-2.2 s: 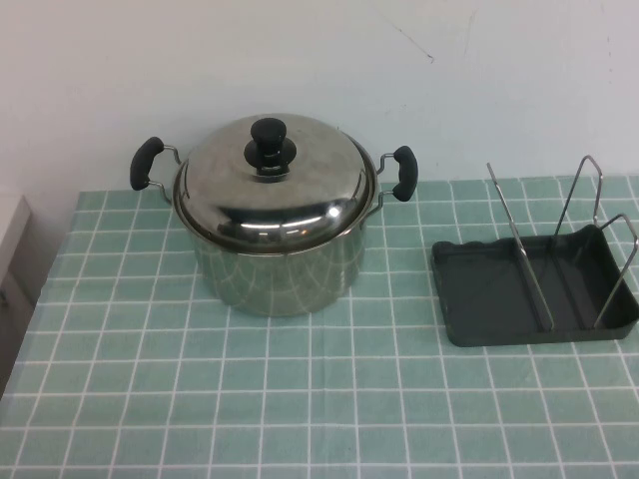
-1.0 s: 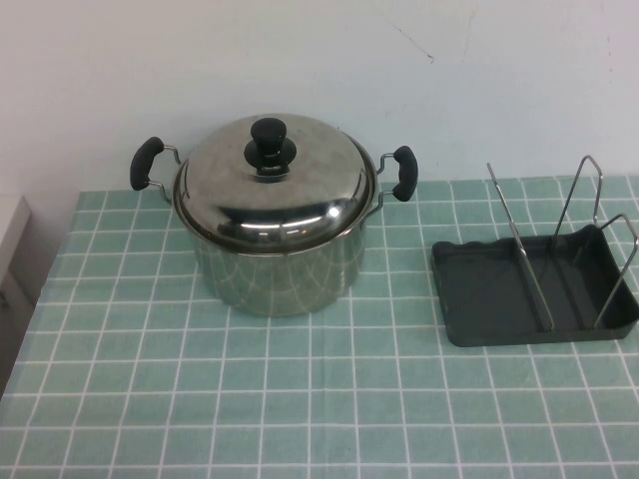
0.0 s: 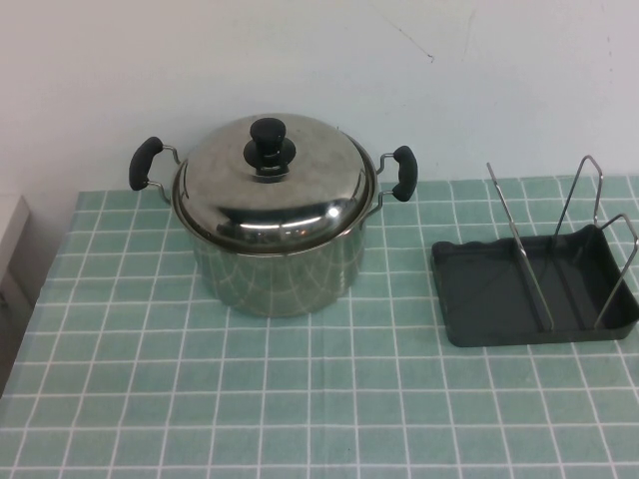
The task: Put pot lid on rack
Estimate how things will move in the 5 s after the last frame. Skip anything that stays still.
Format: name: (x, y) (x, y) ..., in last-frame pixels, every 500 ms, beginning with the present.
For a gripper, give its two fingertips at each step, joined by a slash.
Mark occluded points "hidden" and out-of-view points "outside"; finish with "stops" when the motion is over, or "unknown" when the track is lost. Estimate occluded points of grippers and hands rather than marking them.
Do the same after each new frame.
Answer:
steel pot lid with black knob: (274, 182) (274, 182) (274, 182) (274, 182) (274, 182) (274, 182) (327, 120) (457, 60) (609, 160) hidden hidden
robot's left gripper: outside outside (141, 163)/(141, 163) (208, 134)/(258, 140) (276, 135)/(328, 148) (310, 148)/(338, 158) (318, 51)/(346, 64) outside outside outside outside

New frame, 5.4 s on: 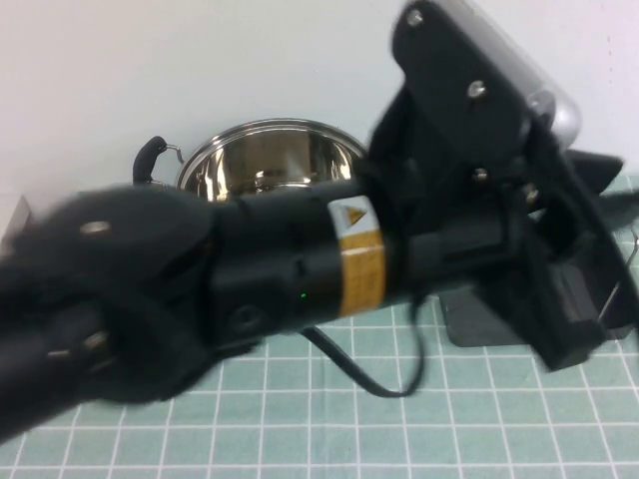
steel pot lid with black knob: hidden hidden hidden (550, 197) (557, 203) (563, 209) stops
robot's left gripper: outside (574, 361)/(574, 362) (498, 452)/(498, 453) (491, 458)/(491, 458) (452, 398)/(452, 398) (246, 309)/(247, 309) (195, 436)/(196, 437) (187, 446)/(187, 446) (188, 468)/(188, 468) (160, 462)/(160, 462) outside
robot's right gripper: outside outside (551, 148)/(554, 147) (542, 180)/(548, 180) (614, 140)/outside outside outside outside outside stops

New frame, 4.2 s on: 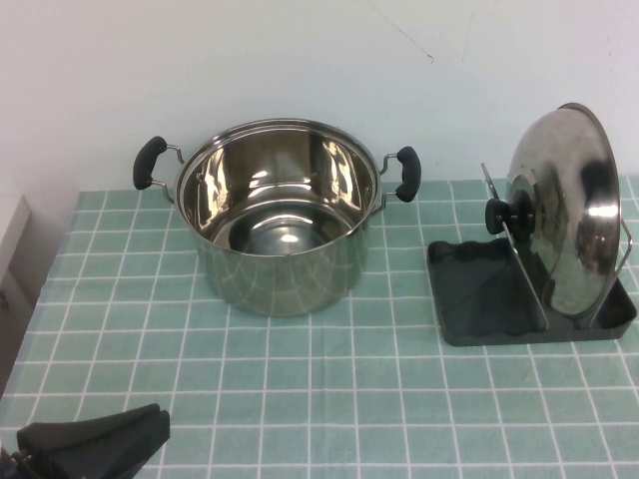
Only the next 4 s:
robot's left gripper: (188, 468)/(188, 468) (99, 441)/(99, 441) outside outside stops

